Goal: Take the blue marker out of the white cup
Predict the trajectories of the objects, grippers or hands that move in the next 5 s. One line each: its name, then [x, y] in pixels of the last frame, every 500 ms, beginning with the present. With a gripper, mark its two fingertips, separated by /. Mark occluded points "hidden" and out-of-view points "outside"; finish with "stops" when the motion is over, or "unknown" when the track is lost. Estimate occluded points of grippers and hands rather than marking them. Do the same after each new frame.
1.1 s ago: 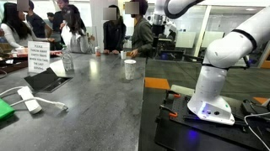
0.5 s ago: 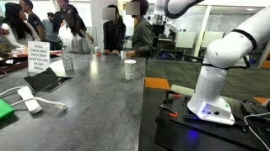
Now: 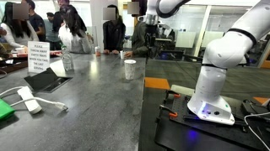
gripper: [145, 46]/[149, 51] [134, 50]/[141, 54] [129, 54]/[139, 57] [129, 58]/[137, 60] [127, 59]/[134, 60] [127, 60]/[133, 61] [127, 60]/[132, 61] [127, 60]/[132, 61] [127, 60]/[133, 61] [129, 62]/[134, 63] [129, 63]/[134, 64]

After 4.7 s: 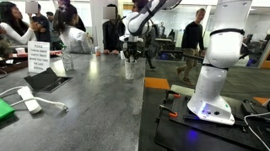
blue marker: hidden hidden hidden hidden [130, 64] [130, 56] [124, 51] [121, 58] [119, 73] [119, 85] [121, 88]
gripper: [129, 63]/[134, 63] [129, 64]/[134, 65] [129, 66]/[131, 66] [128, 64]/[131, 65] [129, 59]/[131, 60] [128, 54]/[131, 54] [125, 45]/[128, 46] [117, 49]/[120, 50] [115, 67]/[118, 68] [119, 76]/[122, 77] [114, 72]/[122, 74]

